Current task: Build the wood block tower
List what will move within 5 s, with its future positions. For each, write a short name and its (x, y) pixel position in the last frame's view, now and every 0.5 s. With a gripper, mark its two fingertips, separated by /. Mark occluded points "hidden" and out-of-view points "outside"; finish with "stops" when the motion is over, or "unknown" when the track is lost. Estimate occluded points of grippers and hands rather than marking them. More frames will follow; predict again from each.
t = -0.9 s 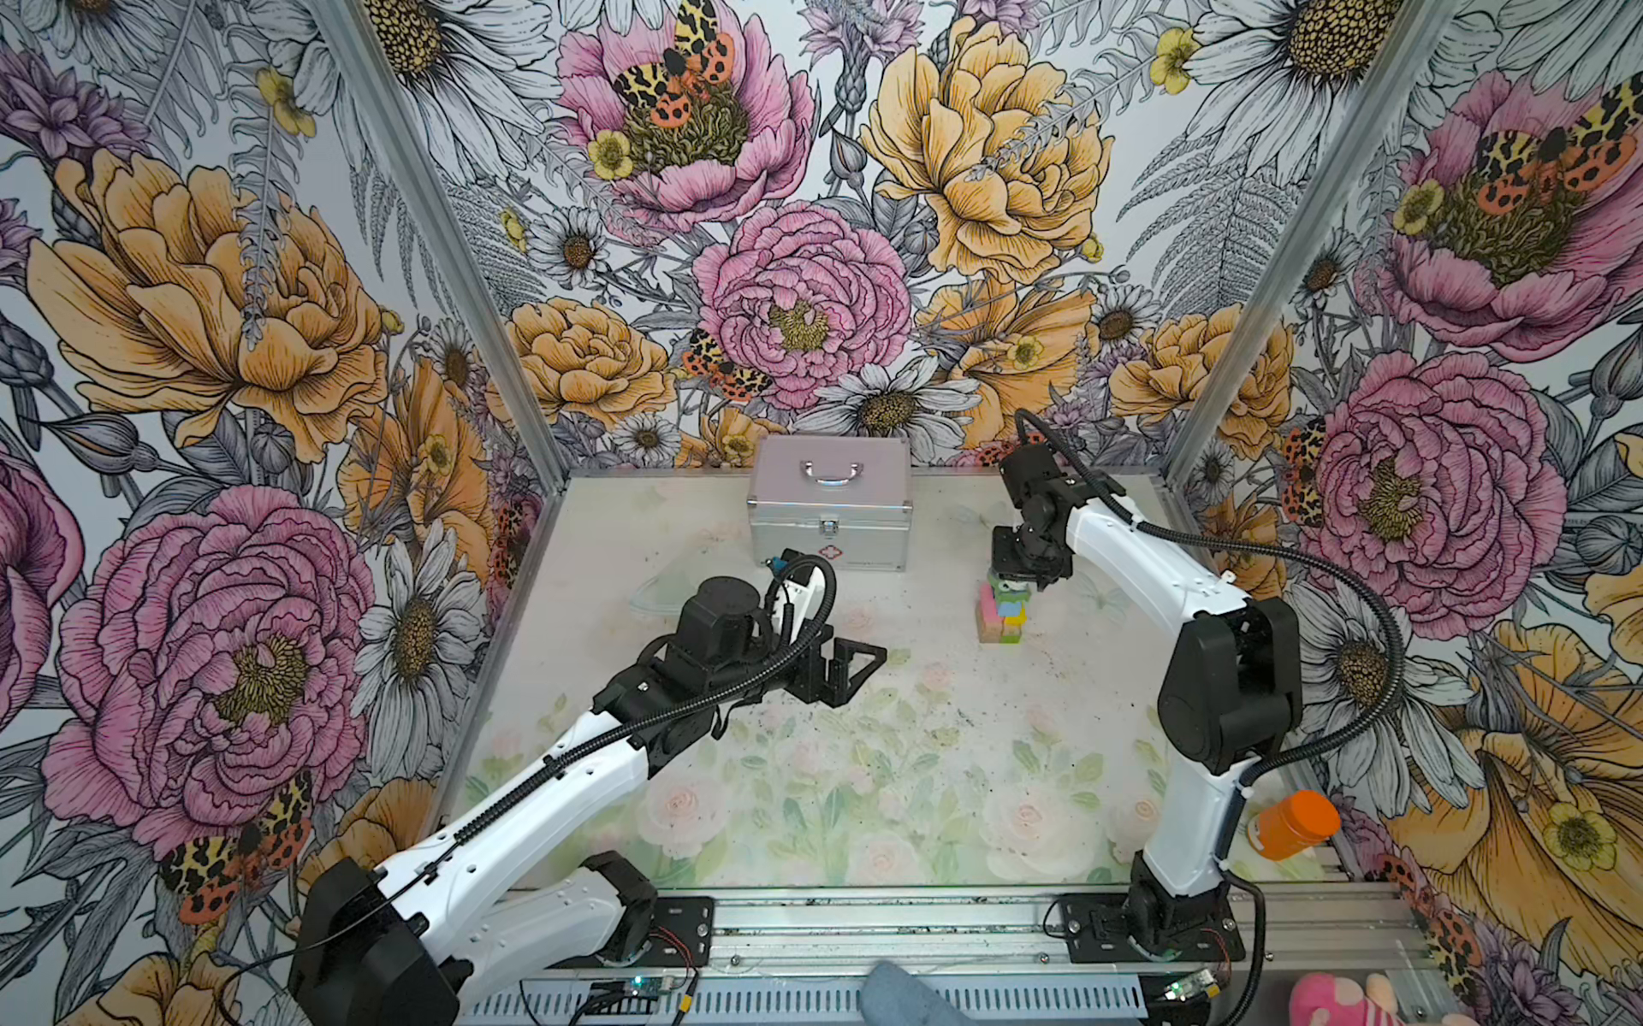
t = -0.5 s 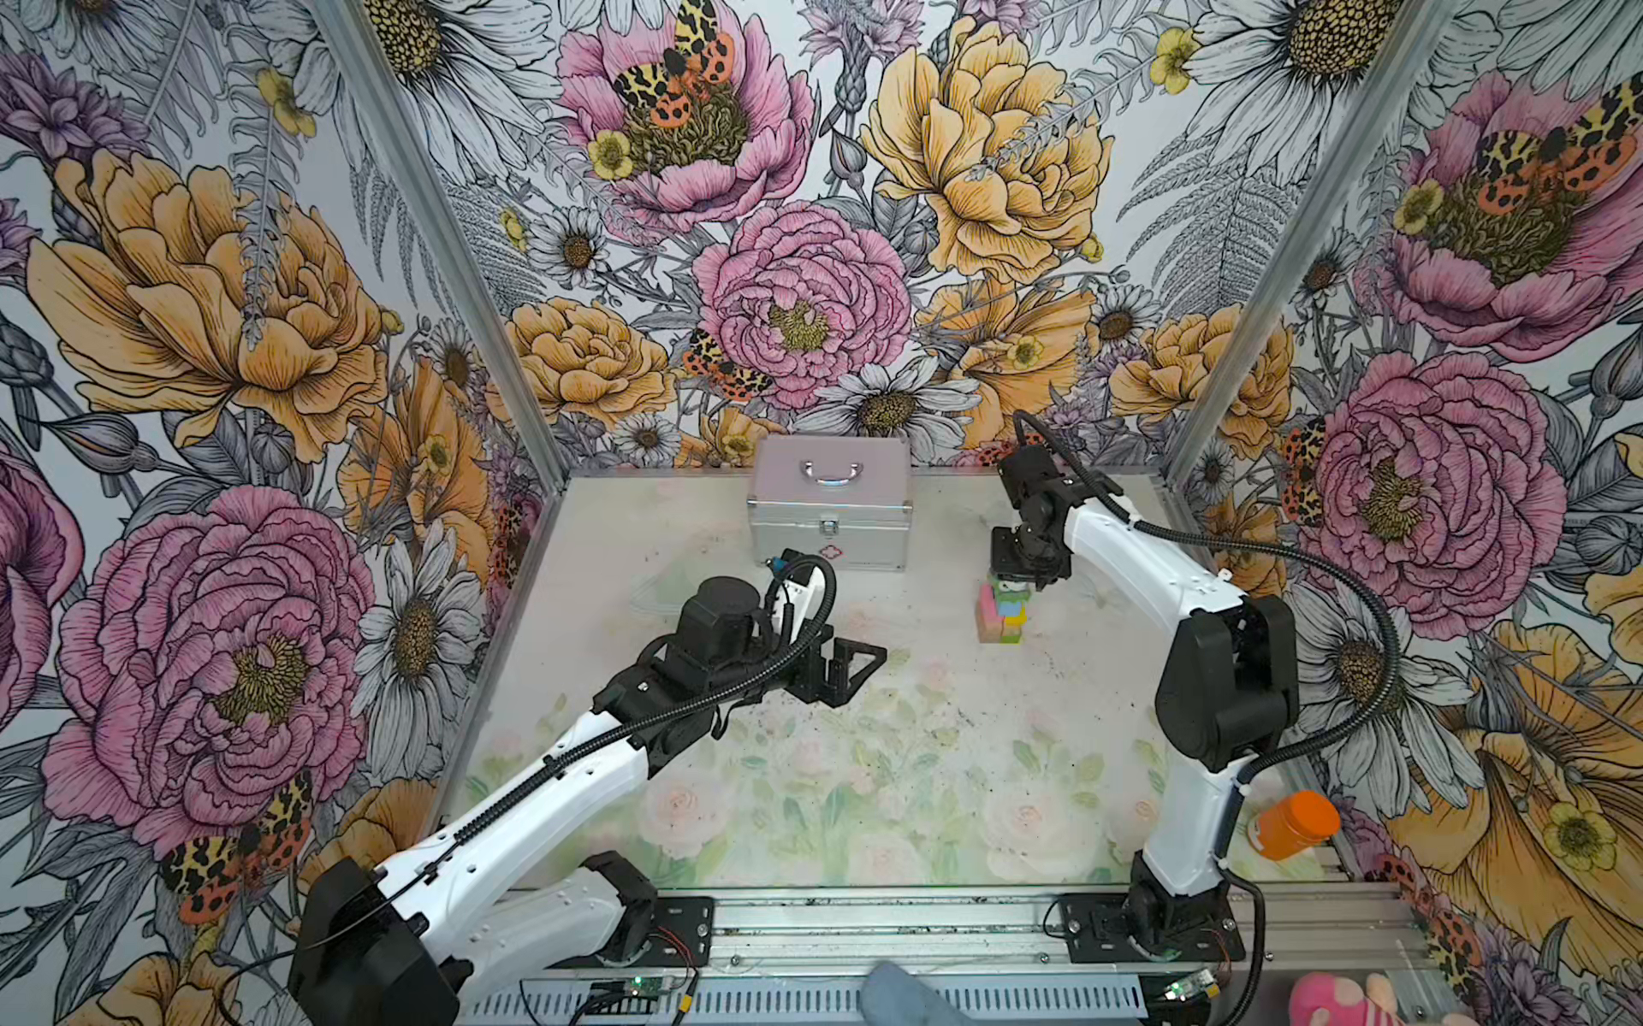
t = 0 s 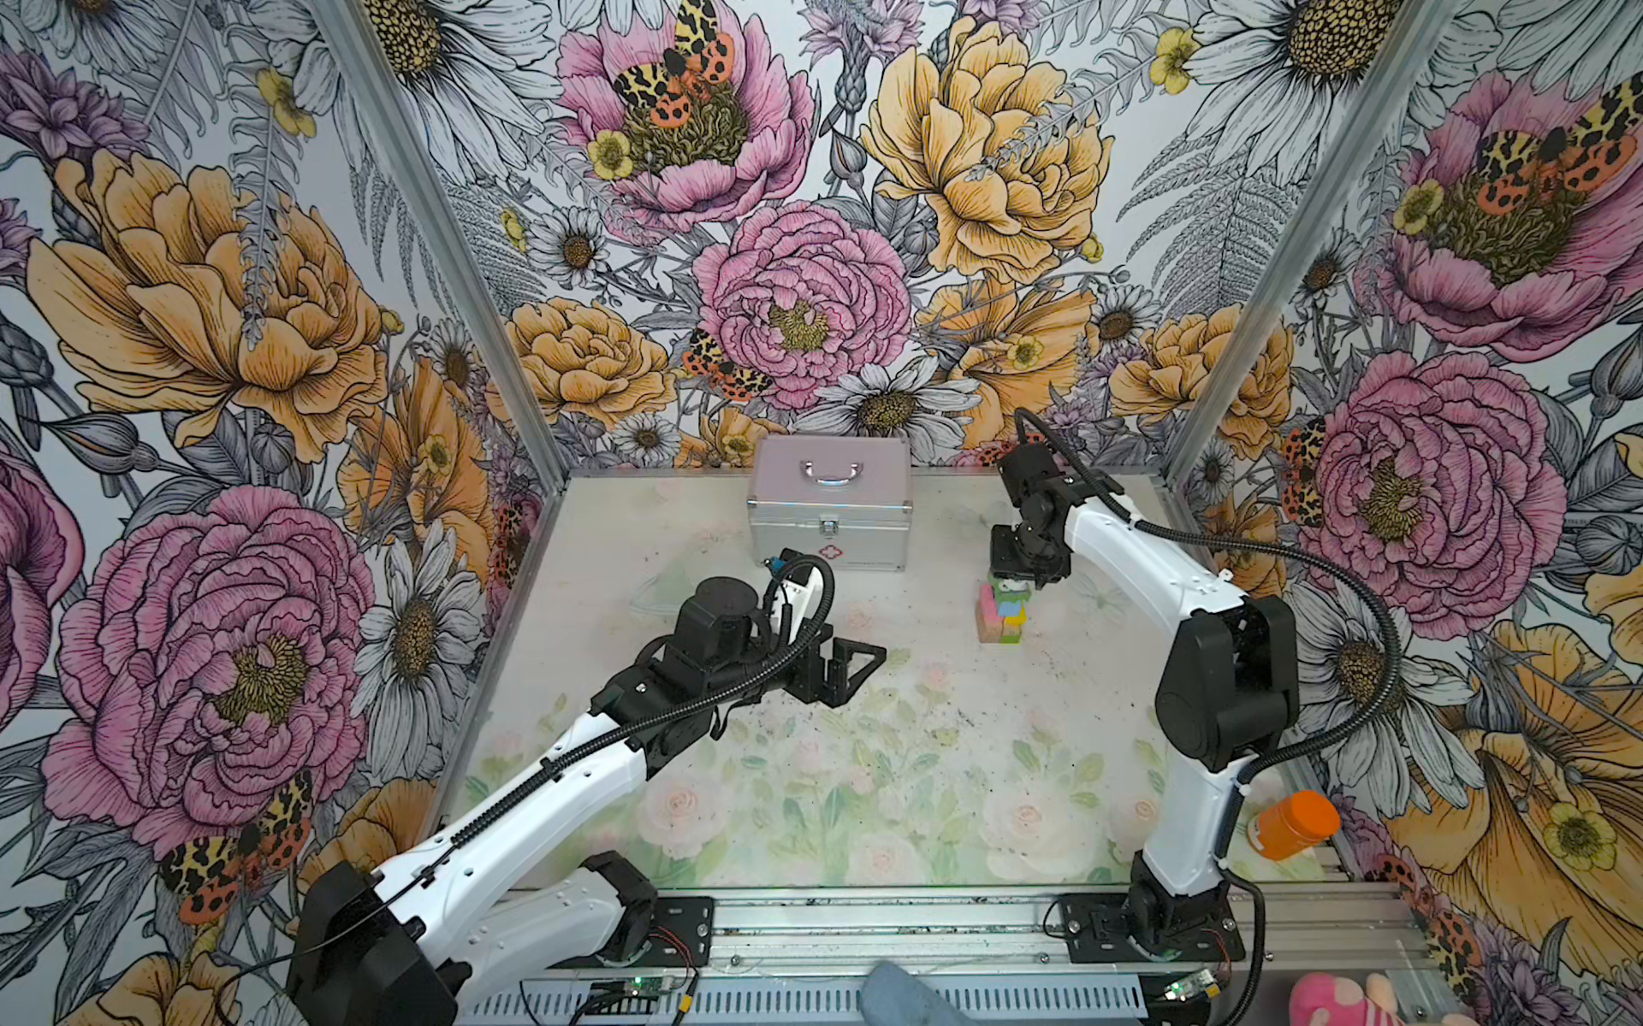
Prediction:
robot's left gripper: (833, 631)/(883, 655) (791, 609)/(850, 627) (638, 664)/(709, 642) (582, 665)/(655, 632) (576, 657)/(645, 630) (569, 632)/(637, 606) (564, 630)/(633, 604) (595, 614)/(661, 598) (614, 590)/(679, 582) stops
robot's right gripper: (1002, 571)/(1031, 573) (1069, 505)/(1134, 518) (1151, 641)/(1226, 680) (1170, 649)/(1234, 698) (1163, 627)/(1230, 667) (1125, 600)/(1190, 628) (1110, 589)/(1175, 612) (1118, 588)/(1183, 613) (1099, 591)/(1165, 609) stops

